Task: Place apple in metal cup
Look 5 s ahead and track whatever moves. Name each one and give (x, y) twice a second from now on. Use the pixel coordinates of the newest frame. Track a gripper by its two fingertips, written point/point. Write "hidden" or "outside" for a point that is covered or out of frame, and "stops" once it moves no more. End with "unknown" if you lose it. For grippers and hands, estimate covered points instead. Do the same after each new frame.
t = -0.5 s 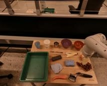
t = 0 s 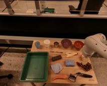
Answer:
robot gripper: (85, 63)/(83, 62) (84, 63)/(82, 62) (83, 63)/(81, 62) (82, 63)/(80, 61) (81, 63)/(80, 61) (81, 63)/(79, 61) (80, 63)/(78, 61) (79, 63)/(77, 61) (78, 63)/(76, 61) (78, 63)/(76, 61) (76, 62)/(75, 60)

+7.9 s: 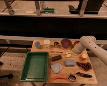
robot gripper: (70, 57)/(69, 56) (73, 60)/(67, 51) (74, 61)/(67, 50) (74, 61)/(67, 50) (78, 61)/(72, 50) (81, 61)/(77, 50) (82, 61)/(77, 50) (83, 61)/(78, 51) (84, 62)/(79, 51) (83, 61)/(80, 52) (83, 60)/(80, 53)

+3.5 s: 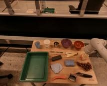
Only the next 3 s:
red-yellow apple: (84, 57) (84, 57) (84, 57) (84, 57) (84, 57) (85, 56) (86, 55)
robot gripper: (83, 61)/(78, 51) (84, 62)/(79, 51) (83, 61)/(80, 52) (83, 60)/(80, 53) (83, 60)/(81, 55) (84, 59)/(81, 53) (85, 58)/(82, 52)

